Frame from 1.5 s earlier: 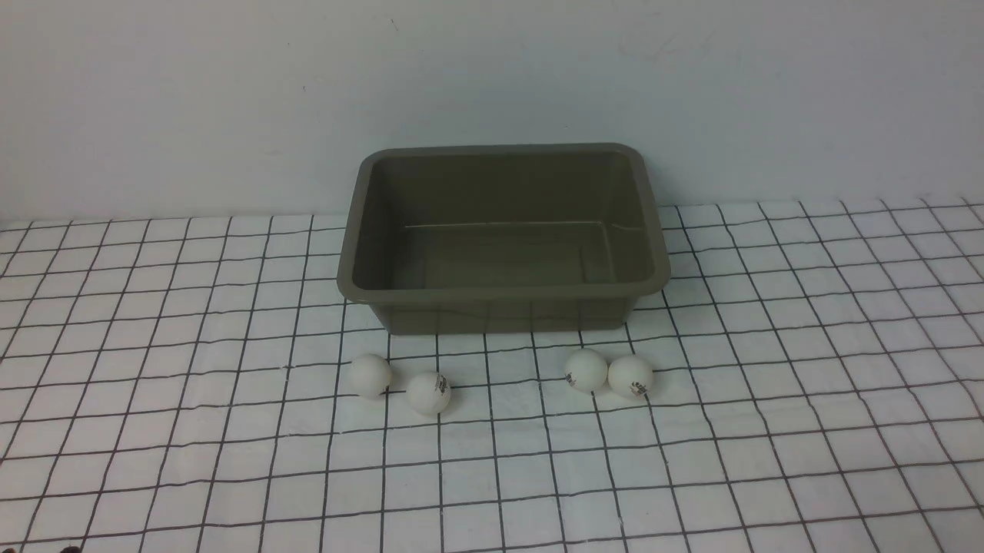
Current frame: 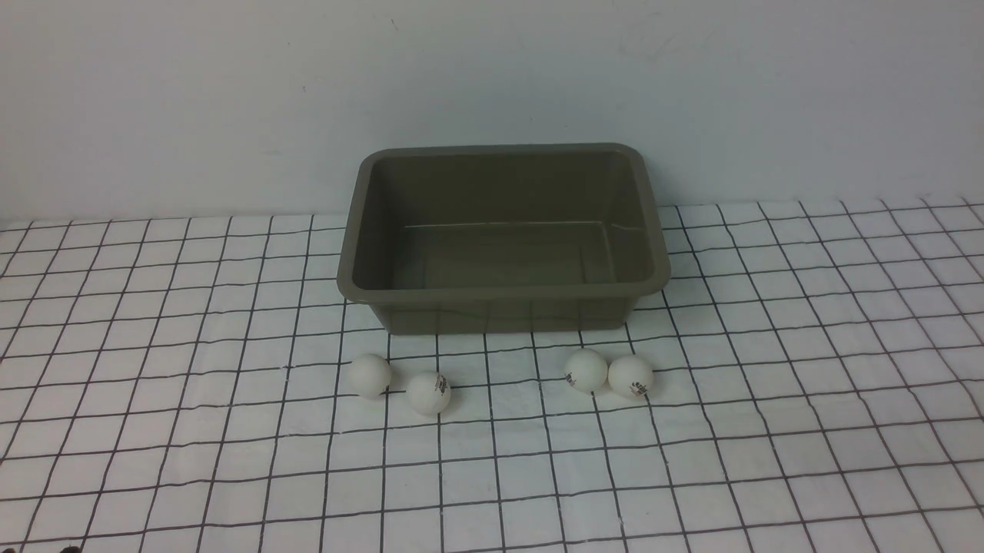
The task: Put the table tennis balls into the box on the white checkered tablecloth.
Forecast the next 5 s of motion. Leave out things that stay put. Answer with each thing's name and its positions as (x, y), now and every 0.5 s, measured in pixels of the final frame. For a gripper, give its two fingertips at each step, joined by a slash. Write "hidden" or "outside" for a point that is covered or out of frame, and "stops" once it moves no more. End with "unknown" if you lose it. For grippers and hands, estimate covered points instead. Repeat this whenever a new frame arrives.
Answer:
robot's left gripper: outside outside outside (19, 499)/(48, 484) (6, 468)/(52, 470) (23, 460)/(76, 479) (19, 418)/(72, 437) (32, 437)/(84, 456) (36, 446)/(88, 465) (44, 453)/(94, 472) (44, 453)/(94, 472)
robot's right gripper: outside outside outside outside outside (847, 436)/(894, 393) (762, 353)/(795, 325) (664, 353)/(697, 327) (632, 383)/(662, 355) (633, 375)/(662, 343) (623, 389)/(652, 360)

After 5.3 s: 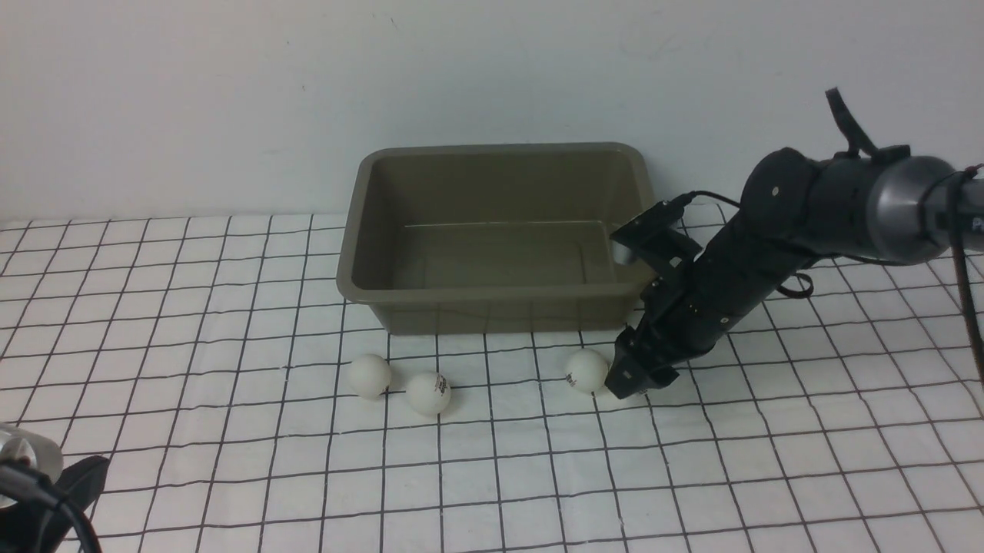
white table tennis ball: hidden (693, 304) (555, 200) (551, 251) (554, 245) (550, 239) (534, 243) (520, 248) (507, 252) (497, 256) (492, 260)
white table tennis ball: (586, 370) (586, 370) (586, 370) (586, 370) (586, 370) (586, 370) (586, 370) (592, 368) (600, 366) (583, 320) (536, 236)
robot's left gripper: (44, 453)/(94, 472) (45, 454)/(95, 473) (62, 469)/(110, 487) (62, 470)/(111, 489) (63, 470)/(111, 489) (64, 472)/(112, 490) (64, 474)/(113, 492) (66, 479)/(114, 497) (67, 482)/(115, 501) (73, 495)/(120, 514) (81, 493)/(128, 513)
robot's right gripper: (616, 391)/(642, 367) (681, 324)/(704, 301) (541, 202)/(564, 191) (606, 153)/(643, 129) (702, 82)/(756, 59) (703, 311)/(755, 290) (583, 391)/(628, 365) (569, 382)/(616, 361) (574, 376)/(604, 361) (595, 340)/(624, 318) (525, 238)/(553, 221)

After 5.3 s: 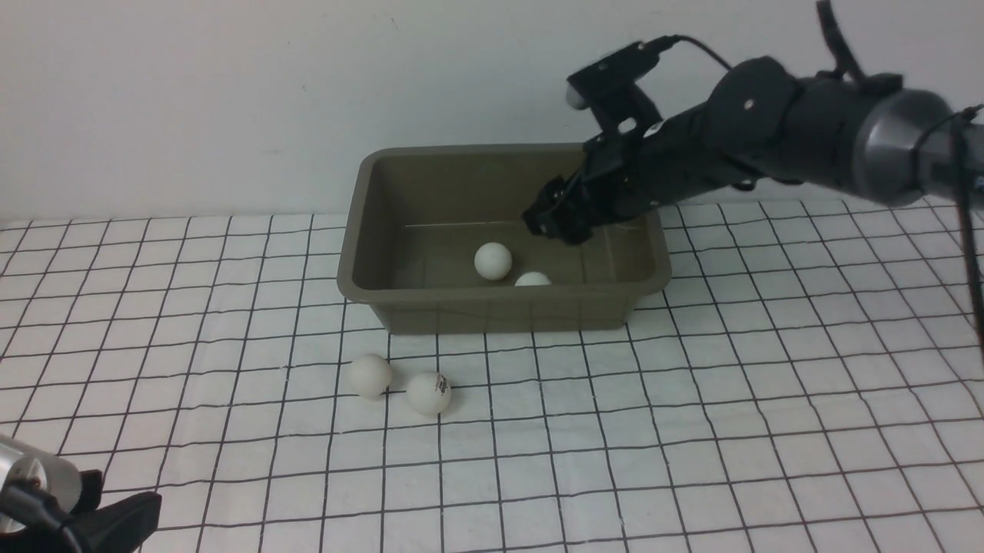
white table tennis ball: (492, 261) (495, 271) (496, 280) (491, 286) stops
white table tennis ball: (429, 393) (429, 393) (429, 393) (429, 393) (429, 393) hidden hidden hidden hidden (440, 283) hidden
robot's left gripper: (102, 489)/(147, 509) (127, 491)/(169, 515) (163, 474)/(202, 502) (278, 411)/(307, 429) (394, 376)/(432, 393) (415, 384)/(455, 401) (438, 376)/(465, 387) (464, 346)/(491, 360) (441, 218)/(467, 234) (371, 216)/(410, 241) (294, 369)/(338, 385)
robot's right gripper: (535, 219)/(572, 196) outside outside (976, 308)/outside (976, 277)/outside (972, 276)/outside (972, 274)/outside (973, 261)/outside (968, 267)/outside (961, 280)/outside (954, 281)/outside

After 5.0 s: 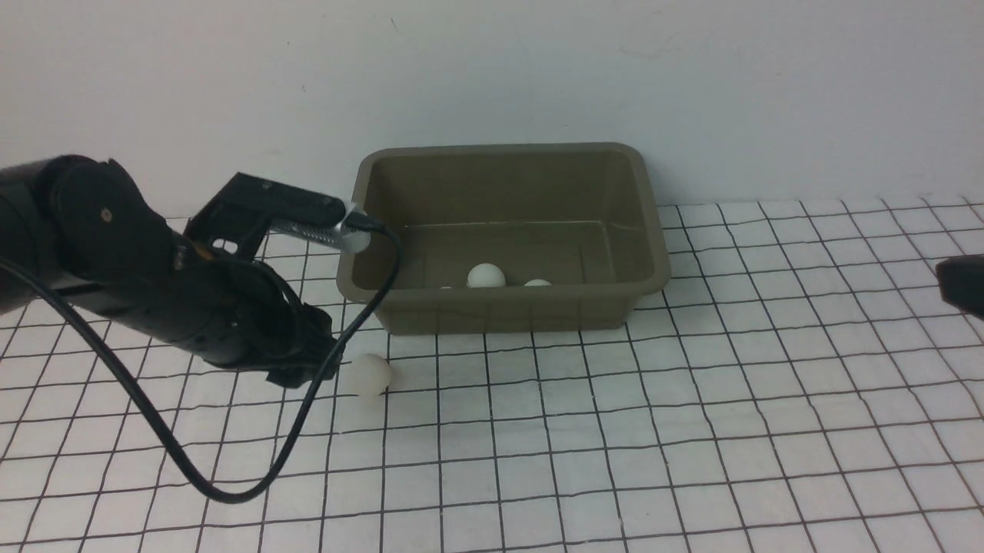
white table tennis ball: (486, 281) (486, 281) (486, 281) (486, 281) (492, 277) (512, 266) (537, 247) (551, 228) (549, 222) (543, 224) (537, 225)
white table tennis ball: (369, 375) hidden hidden hidden (443, 226) (539, 230) (595, 228) (595, 226) (596, 230) (597, 238) (598, 245)
robot's left gripper: (292, 367)/(337, 382) (350, 377)/(388, 391) (401, 352)/(430, 363) (407, 214)/(435, 235) (344, 118)/(402, 143) (308, 76)/(368, 101) (309, 76)/(369, 101) (318, 78)/(377, 103) (332, 81)/(390, 106) (356, 85)/(412, 111) (363, 97)/(418, 119)
robot's right gripper: (954, 281)/outside (953, 281)/outside (951, 285)/outside (948, 282)/outside outside outside outside outside outside outside outside

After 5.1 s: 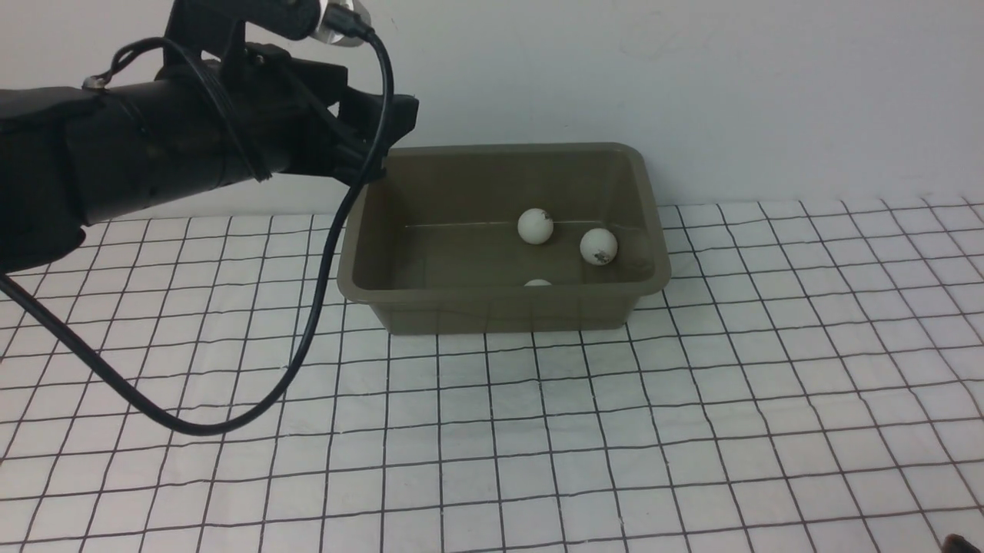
robot's left gripper: (337, 76)/(395, 99) outside (64, 527)/(142, 542) (9, 510)/(95, 518) outside/(11, 540) outside outside outside stops

